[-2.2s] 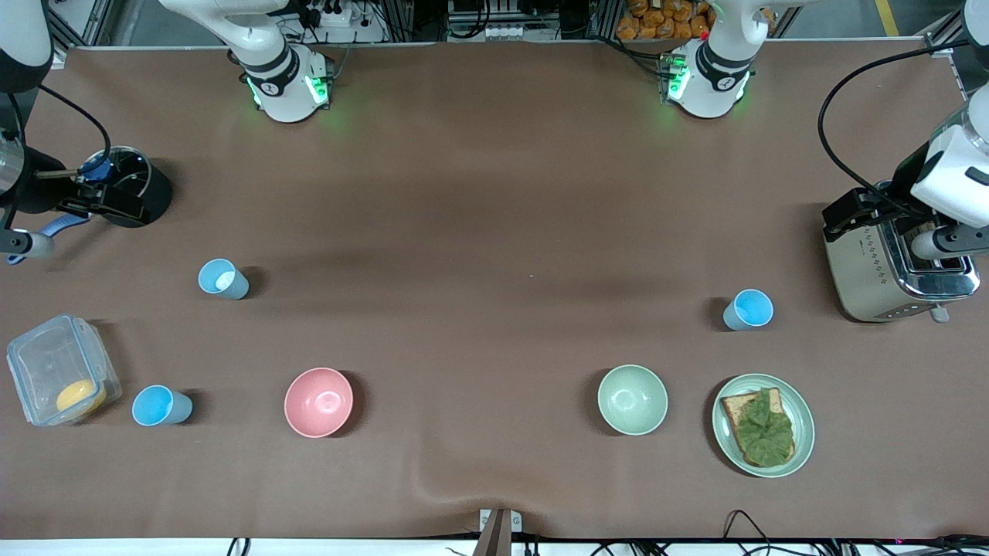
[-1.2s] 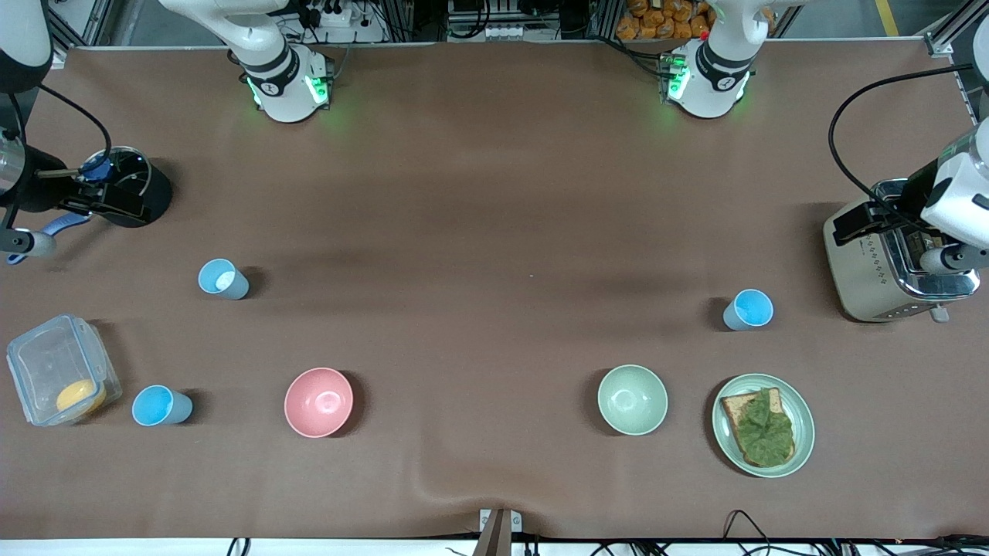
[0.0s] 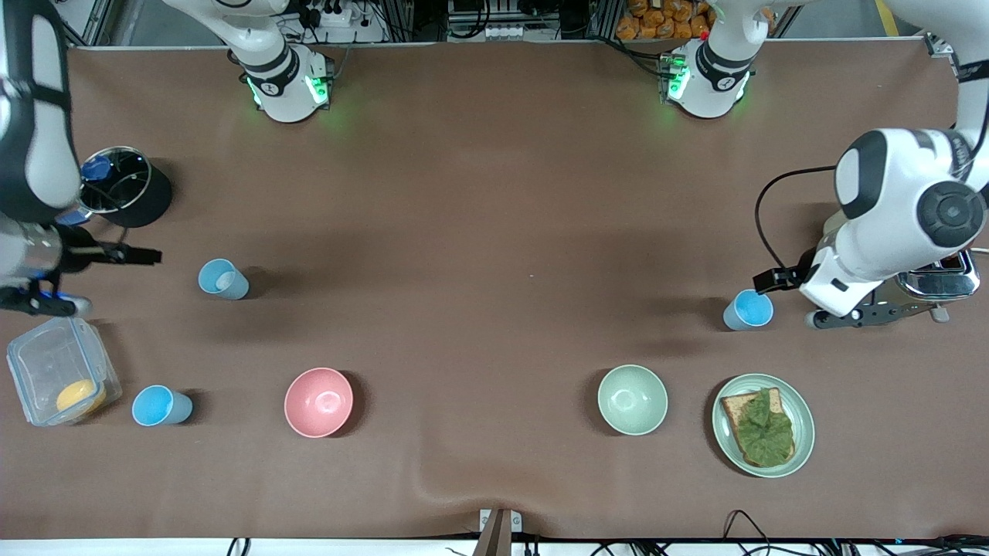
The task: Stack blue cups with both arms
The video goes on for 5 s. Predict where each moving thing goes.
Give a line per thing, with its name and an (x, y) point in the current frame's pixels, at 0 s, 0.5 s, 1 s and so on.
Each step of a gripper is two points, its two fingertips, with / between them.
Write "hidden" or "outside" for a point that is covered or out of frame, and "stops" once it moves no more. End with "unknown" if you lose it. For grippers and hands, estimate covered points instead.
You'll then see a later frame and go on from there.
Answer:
pale blue cup: (223, 280) (223, 280) (223, 280) (223, 280) (223, 275) (225, 275) (233, 277) (288, 274) (406, 251) (473, 247) (497, 261)
bright blue cup: (748, 310) (748, 310) (748, 310) (748, 310) (748, 310) (740, 325) (737, 325) (717, 322) stops
robot's left gripper: (761, 291)/(809, 285) (743, 309)/(787, 303) (751, 316)/(792, 308) (744, 313)/(785, 306) (744, 315)/(772, 311) (758, 327)/(759, 327) (762, 327)/(763, 327) (736, 323)/(738, 323) stops
robot's right gripper: (111, 250)/(158, 256) (156, 272)/(198, 277) (169, 271)/(208, 274) (179, 271)/(212, 273) (199, 270)/(206, 270) (205, 269)/(208, 269) (215, 272)/(217, 272) (266, 267)/(268, 268) (393, 243)/(395, 244) (463, 235)/(465, 235) (484, 255)/(485, 255)

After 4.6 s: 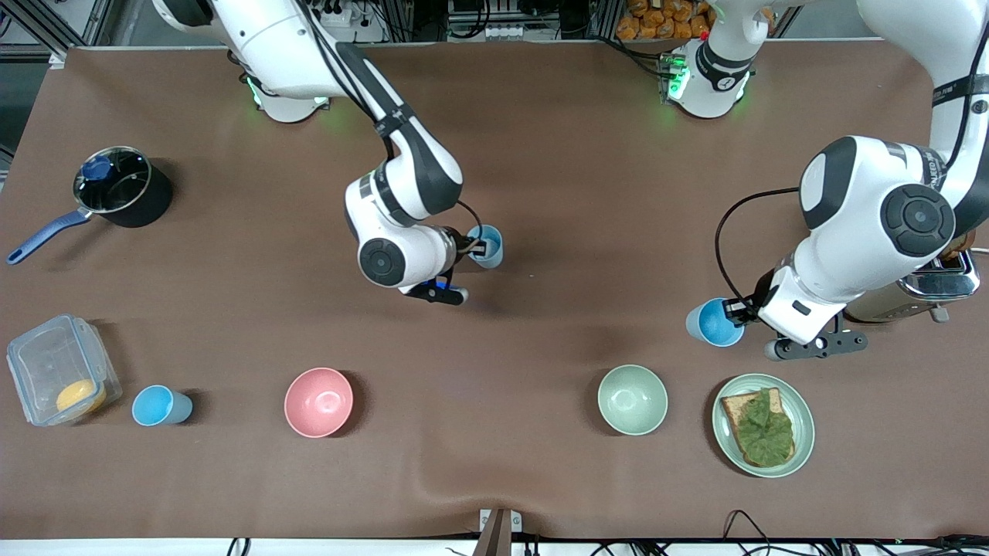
pale blue cup: (485, 247) (498, 263) (503, 268) stops
bright blue cup: (714, 323) (708, 322) (679, 316) (609, 298) (510, 272) (502, 276) (504, 276) (505, 271) stops
robot's left gripper: (736, 324)/(737, 323) (730, 323)/(731, 323) (717, 321)/(719, 321) (624, 292)/(626, 291) (522, 266)/(523, 266) (517, 272)/(518, 272) (517, 271)/(519, 270) (521, 266)/(522, 266) (525, 258)/(527, 257) (517, 261)/(531, 255) (569, 290)/(613, 265)
robot's right gripper: (470, 240)/(472, 240) (486, 258)/(487, 258) (478, 261)/(496, 264) (433, 254)/(474, 264) (325, 273)/(369, 281) (220, 280)/(266, 288) (148, 266)/(198, 273) (82, 232)/(139, 235) (77, 224)/(135, 227) stops

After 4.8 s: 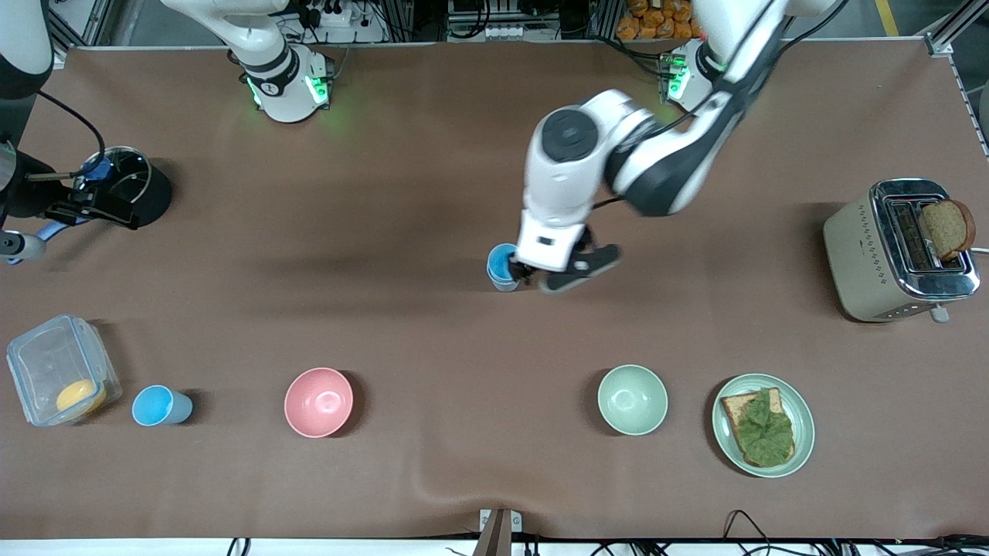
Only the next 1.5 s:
robot's left gripper: (528, 282)/(563, 265) (712, 280)/(765, 254) (836, 242)/(902, 233) (852, 225)/(919, 217)

